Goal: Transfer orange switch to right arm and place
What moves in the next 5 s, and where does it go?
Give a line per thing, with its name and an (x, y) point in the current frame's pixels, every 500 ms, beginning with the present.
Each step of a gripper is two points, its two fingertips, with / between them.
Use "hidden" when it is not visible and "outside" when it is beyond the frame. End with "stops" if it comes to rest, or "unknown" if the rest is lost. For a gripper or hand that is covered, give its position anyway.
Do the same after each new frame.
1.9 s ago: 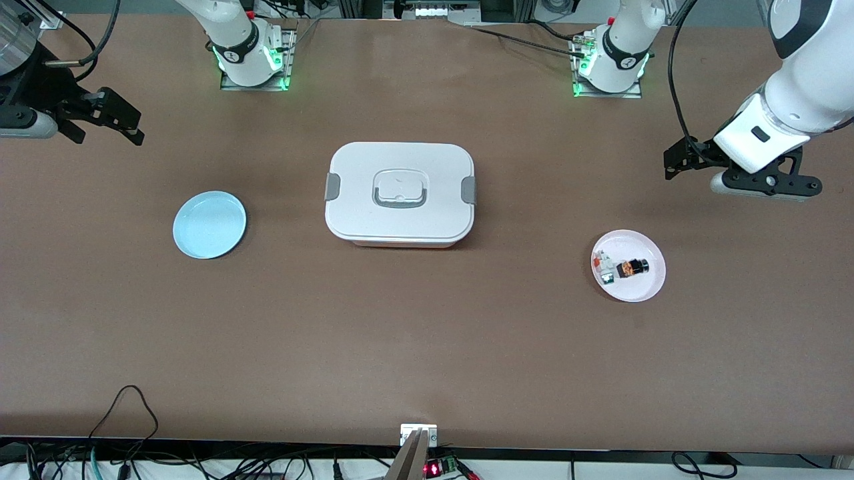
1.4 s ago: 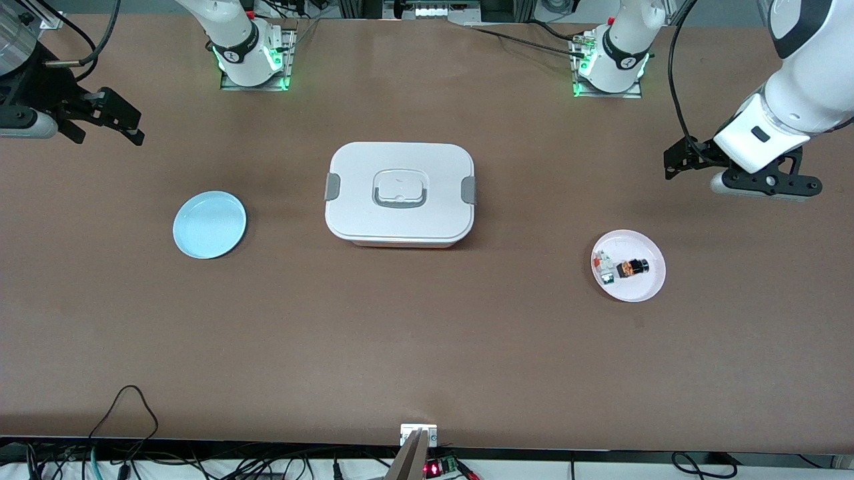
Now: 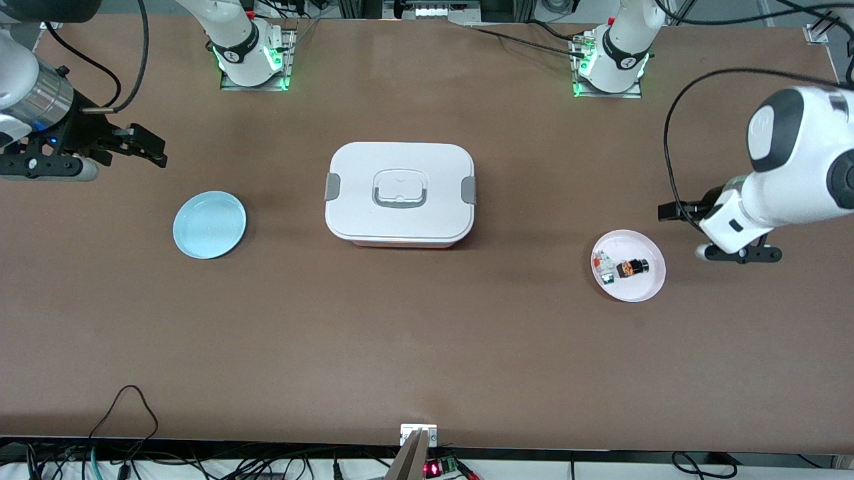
orange and black switch: (632, 268) (632, 268) (632, 268) (632, 268) (632, 268) (633, 267) (634, 266) (624, 261) (582, 260) (523, 243) (452, 221)
robot's left gripper: (659, 216)/(702, 217) (630, 256)/(668, 256) (623, 264)/(659, 263) (618, 272)/(653, 268) (619, 274)/(652, 269) (619, 272)/(644, 268) (622, 269)/(648, 266) (620, 264)/(646, 274) (569, 251)/(582, 275) (512, 228)/(513, 264) (438, 195)/(437, 235)
robot's right gripper: (111, 161)/(161, 163) (126, 173)/(174, 175) (143, 189)/(188, 191) (155, 202)/(199, 204) (162, 207)/(204, 209) (172, 208)/(213, 210) (214, 210)/(245, 211) (258, 204)/(273, 205) (298, 201)/(296, 205) (338, 202)/(334, 211) (348, 203)/(345, 213)

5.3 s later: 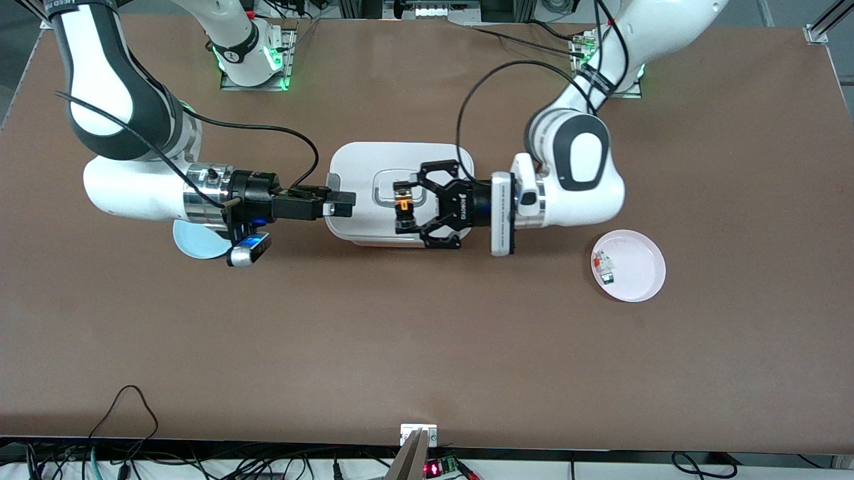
orange and black switch: (403, 208) (382, 199) (382, 199) (382, 199) (372, 200) (318, 204) (264, 209) (226, 214) (213, 220) stops
robot's left gripper: (392, 188)/(395, 228) (369, 179)/(373, 220) (369, 180)/(374, 221) (369, 179)/(373, 221) (375, 174)/(381, 230) (423, 185)/(422, 240) (469, 182)/(471, 229) (532, 191)/(554, 223) (613, 182)/(660, 199) (683, 178)/(736, 184) (694, 176)/(746, 179)
robot's right gripper: (355, 201)/(352, 210) (382, 202)/(383, 213) (386, 203)/(387, 211) (388, 205)/(388, 210) (388, 204)/(388, 210) (361, 207)/(366, 208) (269, 212)/(280, 199) (204, 225)/(211, 209) (187, 237)/(191, 221) (203, 234)/(207, 220) (213, 235)/(217, 217)

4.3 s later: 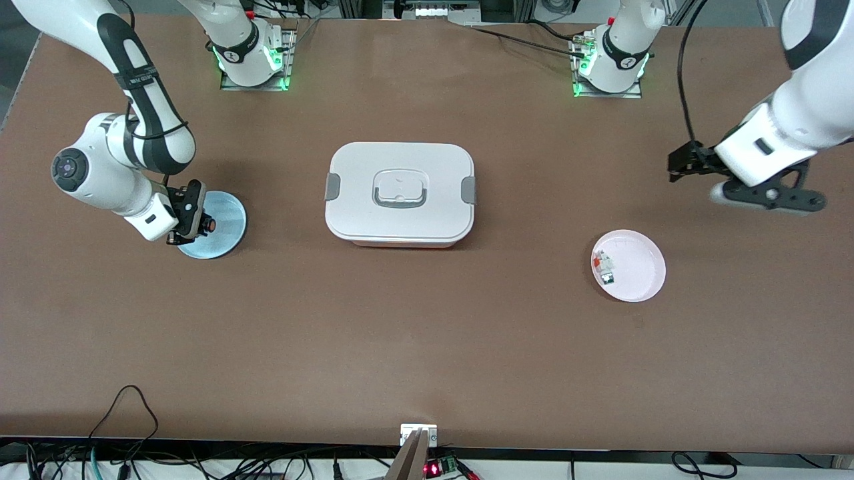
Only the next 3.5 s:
robot's left gripper: (672, 178)/(725, 185) (684, 180)/(736, 184) (707, 159)/(762, 161) (701, 164)/(755, 166) (695, 169)/(747, 171) stops
robot's right gripper: (200, 234)/(204, 219) (212, 233)/(216, 219) (194, 248)/(205, 214) (153, 238)/(181, 205) (137, 201)/(179, 178) (96, 162)/(149, 152) (83, 150)/(135, 153) (68, 149)/(125, 153)

